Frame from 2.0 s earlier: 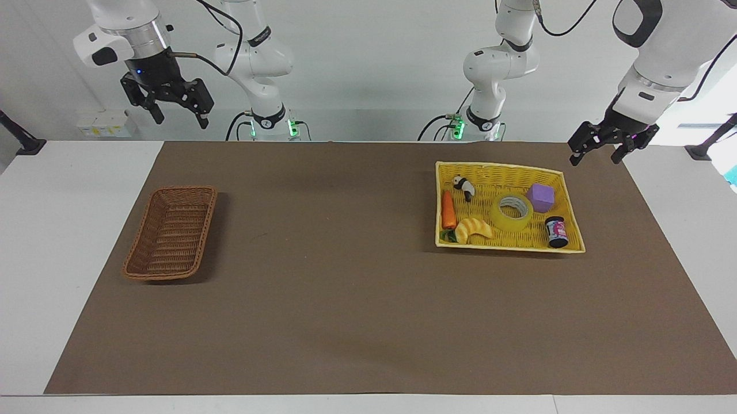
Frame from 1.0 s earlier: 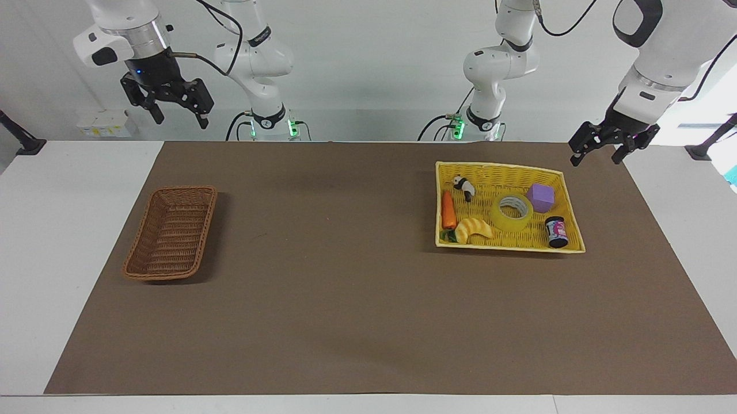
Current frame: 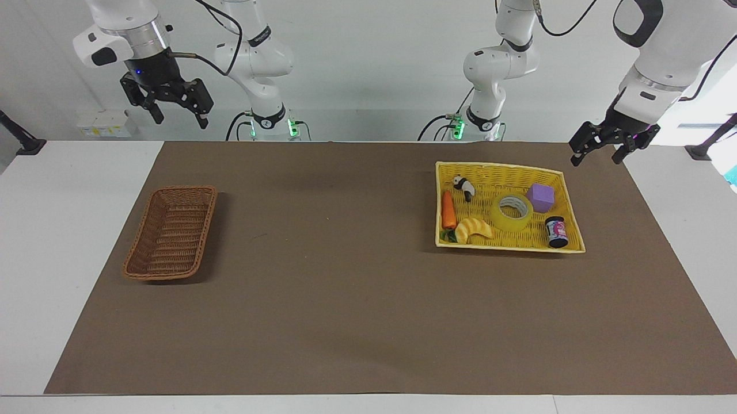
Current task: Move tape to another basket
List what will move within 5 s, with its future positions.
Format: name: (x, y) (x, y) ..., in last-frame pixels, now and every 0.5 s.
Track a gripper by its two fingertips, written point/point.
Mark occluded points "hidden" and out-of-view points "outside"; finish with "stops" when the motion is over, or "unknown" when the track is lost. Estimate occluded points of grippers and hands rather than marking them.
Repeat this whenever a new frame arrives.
yellow tape roll: (511, 212) (511, 212) (511, 212) (511, 212) (511, 212) (511, 212) (511, 212) (511, 212) (509, 211) (508, 205) (517, 197)
robot's left gripper: (577, 163)/(615, 161) (578, 163)/(616, 161) (576, 163)/(615, 161) (566, 165)/(606, 167) (554, 162)/(591, 174) (541, 178)/(575, 193) (524, 194)/(555, 209) (506, 209)/(534, 224) (509, 210)/(528, 221) (518, 209)/(525, 213) (532, 204)/(540, 207)

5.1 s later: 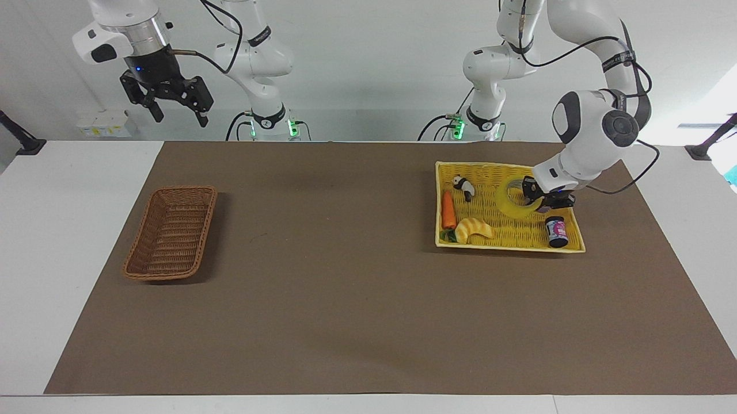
yellow tape roll: (519, 195) (535, 191) (531, 184) (470, 175) (414, 164) (371, 154) (347, 149) (341, 147) (318, 142) (260, 153) (200, 183)
robot's left gripper: (535, 202)/(543, 204) (550, 193)/(558, 193) (543, 184)/(551, 181) (481, 174)/(489, 172) (412, 164)/(420, 163) (372, 154)/(380, 154) (361, 152)/(368, 152) (353, 147)/(370, 148) (376, 128)/(406, 133) (408, 130)/(441, 136) (510, 164)/(545, 163)
robot's right gripper: (162, 119)/(204, 123) (162, 119)/(203, 123) (192, 126)/(232, 123) (277, 140)/(314, 127) (325, 151)/(356, 133) (325, 156)/(355, 139) (326, 158)/(349, 143) (334, 151)/(335, 150) (317, 151)/(317, 151) (247, 153)/(247, 153) (198, 191)/(198, 191)

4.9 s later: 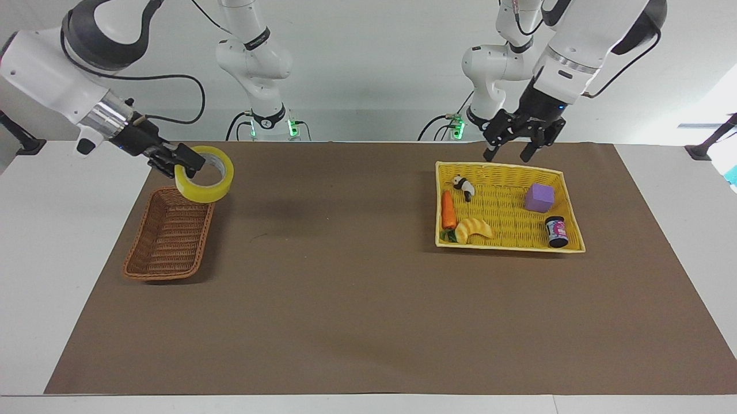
yellow tape roll: (204, 175) (186, 210) (178, 211) (177, 216) (176, 219) (172, 236) (167, 242) (162, 247) stops
robot's left gripper: (489, 159)/(523, 160) (551, 164)/(589, 163) (584, 164)/(621, 161) (582, 163)/(620, 161) (580, 154)/(618, 152) (582, 152)/(622, 152) stops
robot's right gripper: (203, 179)/(203, 179) (185, 215)/(185, 215) (175, 215)/(175, 215) (174, 221)/(174, 221) (163, 225)/(177, 220) (151, 231)/(182, 218) (162, 212)/(200, 206) (178, 188)/(218, 189) (153, 140)/(194, 144) (161, 136)/(199, 142) (166, 135)/(205, 141)

